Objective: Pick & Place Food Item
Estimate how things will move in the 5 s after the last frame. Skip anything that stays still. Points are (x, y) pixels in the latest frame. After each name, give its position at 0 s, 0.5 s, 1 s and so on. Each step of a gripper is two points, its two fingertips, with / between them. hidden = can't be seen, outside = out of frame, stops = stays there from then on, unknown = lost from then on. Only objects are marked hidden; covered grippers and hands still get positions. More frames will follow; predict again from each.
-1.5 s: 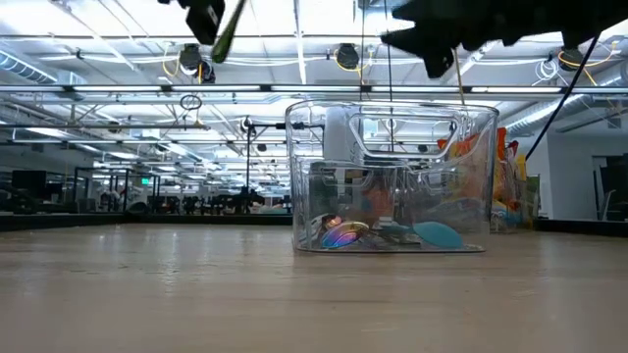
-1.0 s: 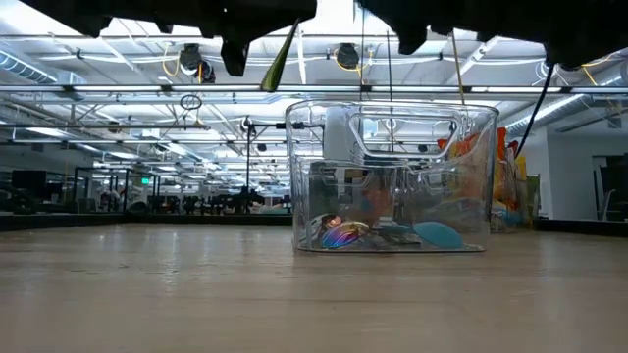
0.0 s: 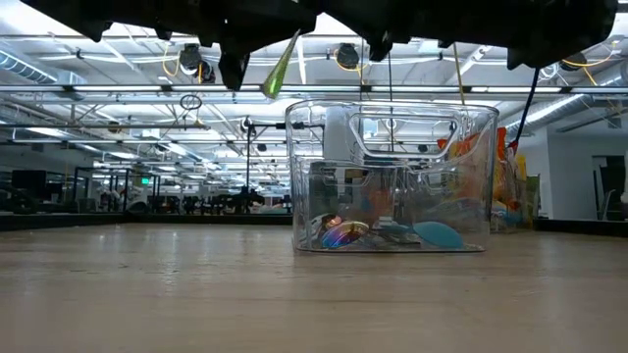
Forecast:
iridescent metal spoon: (293, 46) (333, 88) (373, 130) (395, 163) (384, 180) (385, 193) (410, 231) stops
robot's left gripper: (314, 24)/(314, 21) (288, 0)/outside (286, 18)/outside (285, 22)/outside (284, 28)/outside (284, 27)/outside (278, 24)/outside (162, 56)/(132, 26) (147, 71)/(124, 47) (144, 86)/(125, 67) (143, 86)/(125, 67)
robot's right gripper: outside (348, 7)/(348, 8) (370, 109)/(370, 109) (375, 129)/(375, 130) (365, 140)/(364, 141) (368, 122)/(365, 138) (388, 55)/(382, 82) (442, 43)/(429, 67) (465, 36)/(450, 60) (481, 39)/(466, 61) (509, 33)/(490, 54)

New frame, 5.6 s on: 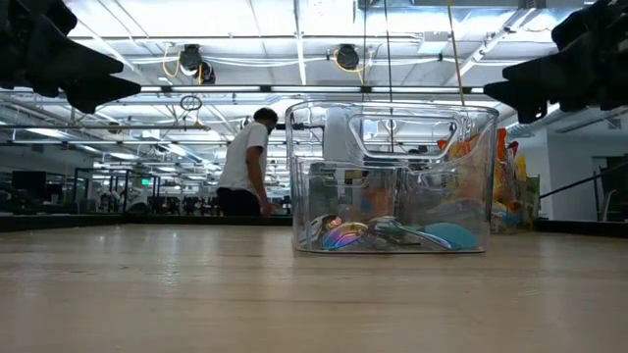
robot's right gripper: (504, 85)/(486, 98) (505, 104)/(487, 116) stops

